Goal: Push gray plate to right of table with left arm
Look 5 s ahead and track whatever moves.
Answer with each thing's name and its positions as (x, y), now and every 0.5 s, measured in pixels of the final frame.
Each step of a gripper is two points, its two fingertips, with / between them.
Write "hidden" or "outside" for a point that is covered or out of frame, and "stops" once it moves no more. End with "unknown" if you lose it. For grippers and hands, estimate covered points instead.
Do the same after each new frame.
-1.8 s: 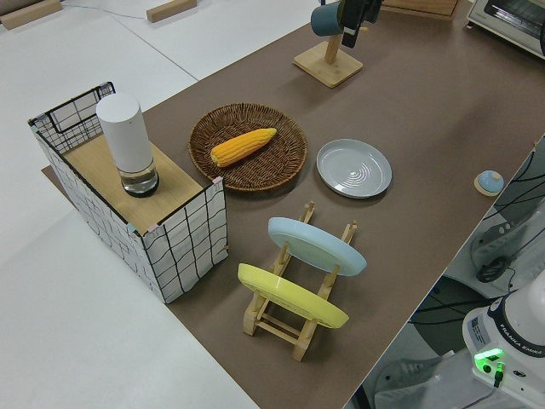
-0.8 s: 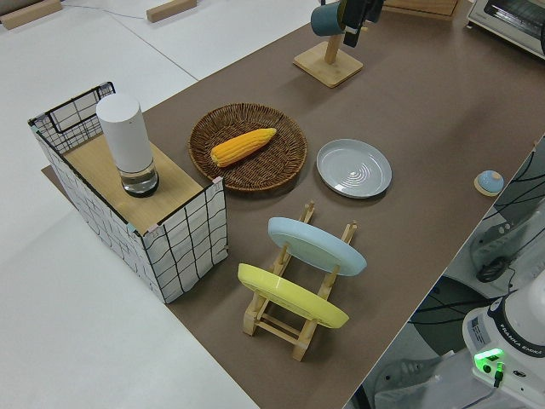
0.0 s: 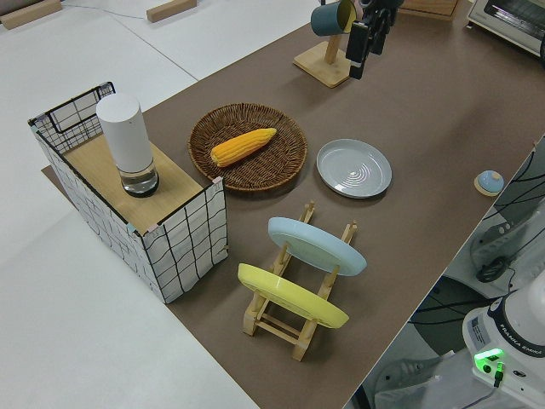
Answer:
gray plate: (354, 169) (354, 169) (354, 169) (354, 169) (354, 169) (355, 168) (358, 166) (374, 153) (391, 141) (406, 129) (421, 118)
black robot gripper: (355, 78)/(376, 53) (347, 115)/(366, 90) (346, 147)/(364, 121) (345, 179)/(363, 152) (345, 210)/(361, 183) (348, 205)/(364, 180) (353, 198)/(368, 174) (371, 183)/(385, 160) (388, 168)/(402, 145) (405, 156)/(418, 134) (422, 145)/(434, 123)

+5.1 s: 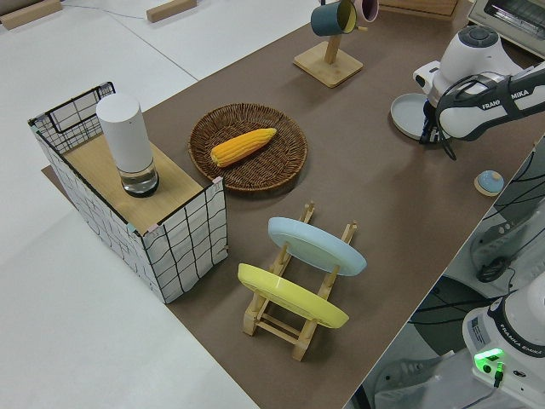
gray plate: (423, 117) (432, 108) (440, 100) (445, 94) stops
black robot gripper: (424, 143)/(436, 122) (433, 134)/(445, 114) (443, 125)/(453, 105) (448, 120)/(458, 100) (446, 120)/(456, 100) (435, 120)/(442, 98) (402, 115)/(408, 92) (372, 107)/(379, 82) (347, 92)/(360, 66) (337, 82)/(353, 56) (333, 74)/(350, 48)

